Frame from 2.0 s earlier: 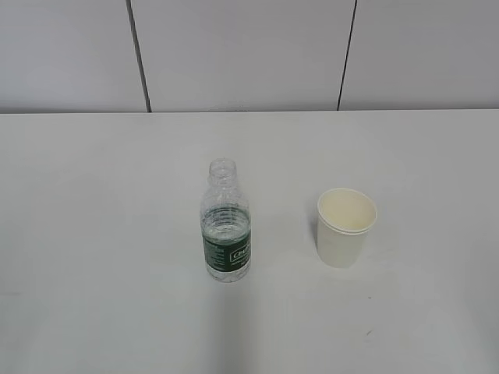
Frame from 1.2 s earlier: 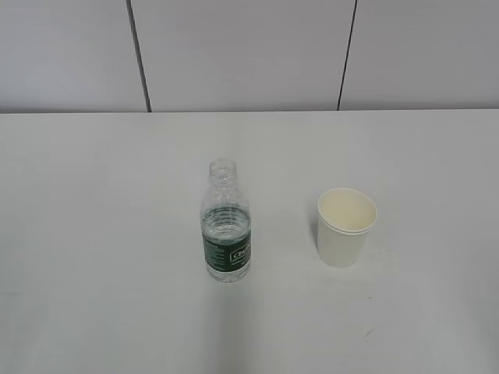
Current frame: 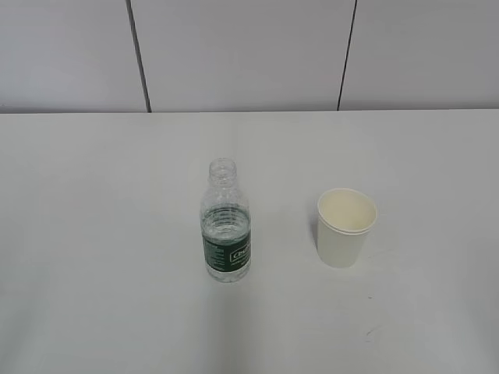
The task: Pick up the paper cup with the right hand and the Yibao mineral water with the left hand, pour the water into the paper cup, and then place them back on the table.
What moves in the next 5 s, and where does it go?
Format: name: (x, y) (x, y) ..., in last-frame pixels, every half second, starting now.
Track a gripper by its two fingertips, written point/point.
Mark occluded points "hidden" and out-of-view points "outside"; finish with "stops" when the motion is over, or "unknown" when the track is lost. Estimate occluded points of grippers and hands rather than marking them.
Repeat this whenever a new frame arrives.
robot's left gripper: outside outside outside (12, 189)/(59, 195) (86, 246)/(121, 262) (113, 282)/(144, 302) (149, 243)/(179, 264) (176, 228)/(203, 251) (203, 229)/(227, 253) (215, 228)/(238, 251) (215, 230)/(237, 252)
robot's right gripper: outside outside (483, 109)/outside (442, 186)/(490, 173) (393, 258)/(431, 238) (361, 303)/(392, 281) (344, 283)/(378, 258) (333, 257)/(366, 234) (327, 242)/(359, 220) (318, 257)/(347, 233) (318, 254)/(346, 231)

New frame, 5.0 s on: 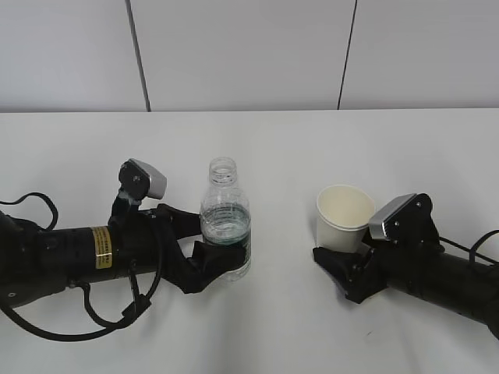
clear water bottle with green label: (225, 222) (223, 216) (220, 210) (217, 201) (212, 182) (216, 163) (224, 146) (226, 139) (228, 134) (229, 131) (230, 127)
white paper cup: (343, 224) (342, 224) (340, 224) (330, 226) (314, 227) (293, 230) (276, 233) (274, 226) (269, 218) (265, 218) (262, 219)
robot's left gripper: (215, 230)/(237, 251) (218, 228)/(237, 245) (218, 225)/(234, 239) (219, 221)/(234, 235) (207, 189)/(223, 207) (211, 166)/(226, 187) (218, 143)/(230, 168) (218, 131)/(228, 158) (223, 117)/(232, 146) (222, 108)/(229, 137) (223, 104)/(230, 133)
robot's right gripper: (318, 254)/(346, 231) (320, 252)/(344, 232) (321, 251)/(343, 232) (316, 238)/(338, 216) (298, 258)/(314, 233) (268, 273)/(277, 242) (263, 270)/(272, 240) (261, 266)/(270, 236) (256, 260)/(263, 230) (254, 268)/(257, 236) (252, 258)/(255, 227)

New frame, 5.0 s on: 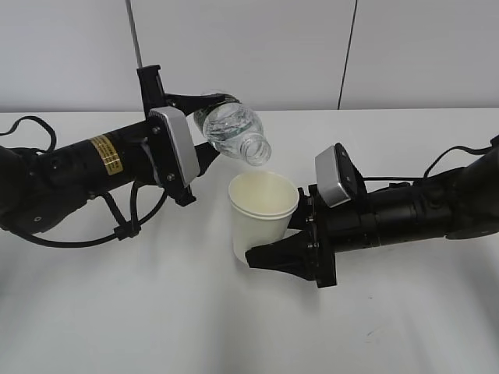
clear water bottle with green label: (230, 127) (231, 130) (229, 129) (230, 129) (228, 127) (228, 126) (228, 125) (228, 125) (227, 129) (216, 129) (202, 112)
white paper cup: (262, 218) (263, 227) (264, 236) (265, 239) (267, 244) (266, 248) (266, 248) (266, 248) (265, 237) stops
robot's left gripper: (223, 104)/(230, 133) (223, 103)/(229, 132) (220, 99)/(224, 127) (221, 99)/(224, 126) (220, 97)/(223, 124) (220, 96)/(223, 123) (220, 95)/(223, 123) (220, 95)/(223, 123) (220, 108)/(223, 135) (205, 111)/(217, 137) (195, 118)/(214, 132)
robot's right gripper: (252, 256)/(255, 225) (254, 267)/(256, 235) (260, 275)/(261, 243) (262, 280)/(263, 247) (265, 285)/(265, 252) (265, 289)/(264, 255) (265, 288)/(264, 255) (265, 288)/(264, 255) (260, 275)/(262, 242) stops

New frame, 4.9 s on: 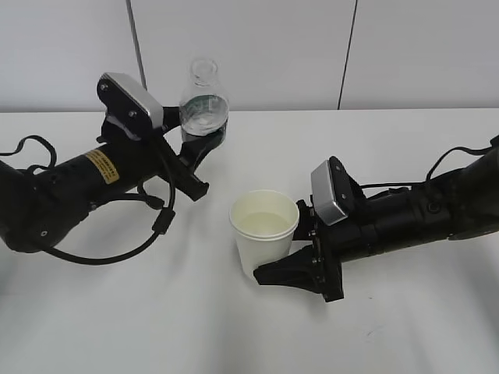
clear water bottle with green label: (203, 108) (192, 132) (181, 155) (181, 169) (203, 175) (235, 194) (249, 213) (245, 209) (241, 204) (237, 200) (237, 199)
white paper cup: (264, 235) (274, 220) (284, 205) (306, 200) (338, 195) (352, 200) (338, 225) (332, 232) (326, 238) (320, 244) (320, 245)
robot's left gripper: (198, 115)/(217, 132) (188, 158)/(207, 170) (172, 175)/(190, 189) (184, 186)/(199, 201) (195, 183)/(210, 198) (244, 208)/(257, 225) (247, 225)/(260, 243) (238, 217)/(253, 233) (235, 210)/(250, 225) (233, 209)/(251, 227) (233, 219)/(252, 239)
robot's right gripper: (260, 274)/(260, 240) (259, 272)/(260, 238) (268, 244)/(274, 214) (300, 236)/(310, 212) (320, 227)/(340, 205) (335, 221)/(360, 203) (320, 254)/(340, 230) (307, 265)/(322, 236) (302, 274)/(317, 244) (303, 277)/(318, 247) (303, 285)/(322, 249)

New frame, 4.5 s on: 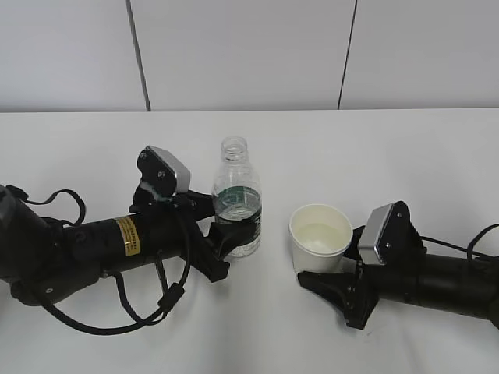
robot's left gripper: (233, 209)/(251, 227) (233, 219)/(253, 240) (215, 214)/(234, 236) (190, 220)/(209, 241) (126, 206)/(149, 218) (90, 195)/(116, 201) (33, 150)/(65, 156) outside/(25, 165) outside/(16, 182) outside/(30, 179) outside/(7, 197)
robot's right gripper: (303, 277)/(319, 247) (304, 286)/(323, 250) (315, 298)/(338, 266) (344, 297)/(371, 270) (378, 270)/(414, 256) (390, 230)/(428, 229) (404, 187)/(443, 190) (417, 175)/(459, 175) (443, 176)/(489, 172) (449, 150)/(497, 147) (469, 153)/outside

